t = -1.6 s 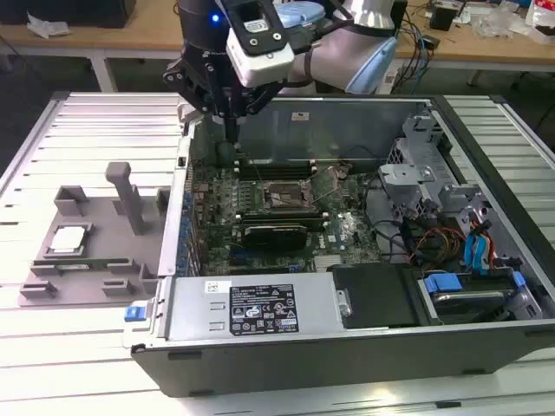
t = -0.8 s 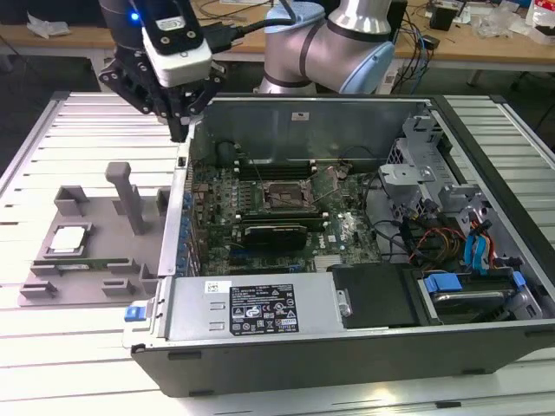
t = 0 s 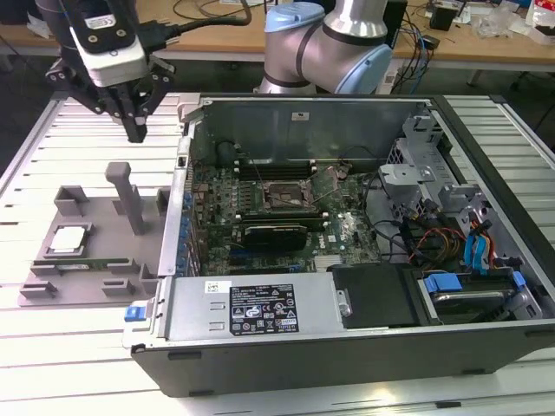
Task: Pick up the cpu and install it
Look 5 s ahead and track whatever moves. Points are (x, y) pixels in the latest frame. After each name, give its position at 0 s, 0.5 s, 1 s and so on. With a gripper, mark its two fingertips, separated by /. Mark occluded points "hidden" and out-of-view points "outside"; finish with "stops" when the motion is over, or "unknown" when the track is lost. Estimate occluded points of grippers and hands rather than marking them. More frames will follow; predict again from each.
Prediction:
gripper: (143, 141)/(143, 141) (122, 141)/(122, 141) (104, 141)/(103, 141) (89, 142)/(89, 142) (72, 142)/(71, 142) (58, 142)/(58, 142) (47, 142)/(46, 142) (30, 142)/(30, 142) stops

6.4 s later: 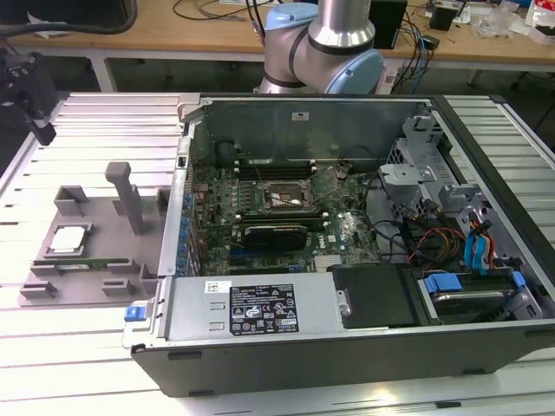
gripper: (54, 144)/(8, 144) (56, 148)/(10, 148) (58, 151)/(12, 151) (60, 155)/(15, 155) (62, 159)/(18, 159) (64, 162)/(20, 162) (67, 167)/(23, 166) (68, 169)/(25, 169) (70, 173)/(27, 172) (71, 175)/(29, 175) (73, 178)/(31, 178)

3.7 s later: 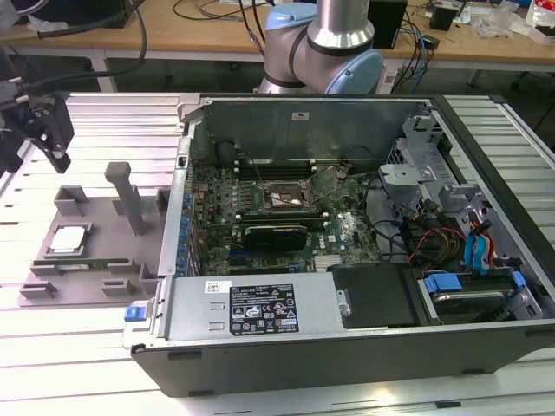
gripper: (69, 171)/(26, 171) (70, 174)/(28, 173) (72, 176)/(30, 176) (73, 179)/(31, 178) (75, 182)/(34, 182) (77, 185)/(35, 185) (78, 188)/(38, 188) (80, 191)/(40, 191) (81, 193)/(41, 193) (82, 195)/(43, 195) (84, 198)/(45, 198)

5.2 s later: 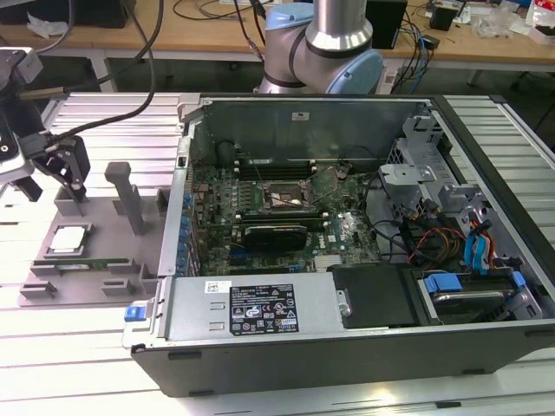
gripper: (84, 199)/(45, 199) (86, 201)/(47, 201) (86, 204)/(47, 204) (84, 209)/(44, 210) (80, 211)/(40, 213) (79, 213)/(39, 215) (79, 218)/(40, 221) (83, 224)/(45, 226) (86, 229)/(49, 232) (89, 234)/(53, 237) (91, 237)/(55, 240)

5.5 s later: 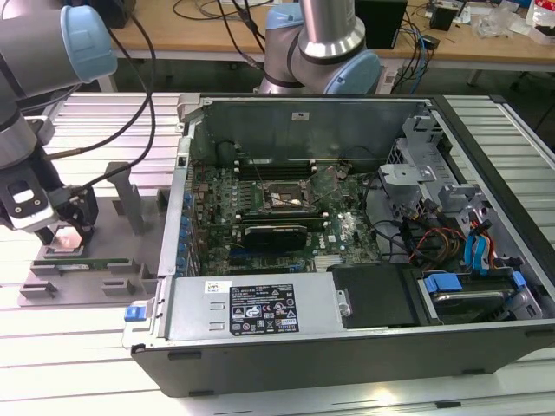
silver square CPU: (68, 238) (68, 238) (68, 238) (68, 238) (67, 238) (67, 237) (65, 235) (63, 232) (61, 229) (59, 227) (55, 222)
gripper: (92, 239)/(57, 242) (93, 240)/(58, 242) (93, 240)/(58, 243) (90, 241)/(62, 243) (90, 241)/(62, 243) (88, 239)/(60, 241) (87, 237)/(58, 239) (85, 234)/(56, 236) (84, 231)/(54, 234) (82, 229)/(53, 231) (79, 223)/(48, 226)

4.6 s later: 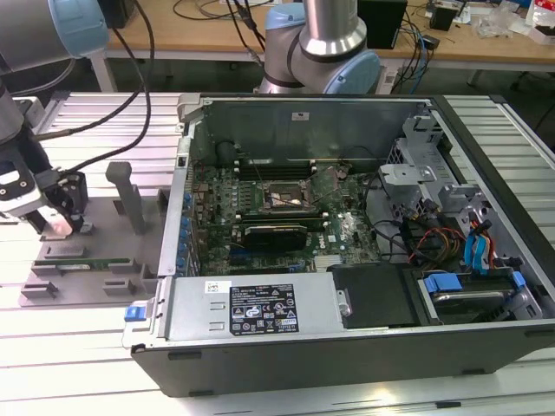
silver square CPU: (58, 226) (54, 221) (49, 215) (46, 211) (43, 208) (41, 205) (39, 202) (36, 199) (34, 195) (31, 192) (29, 190)
gripper: (82, 229)/(52, 231) (77, 221)/(46, 223) (75, 217)/(44, 220) (72, 213)/(40, 216) (70, 210)/(38, 213) (69, 208)/(37, 210) (67, 205)/(34, 208) (65, 202)/(32, 204) (62, 198)/(29, 200) (60, 195)/(26, 197) (58, 192)/(24, 194)

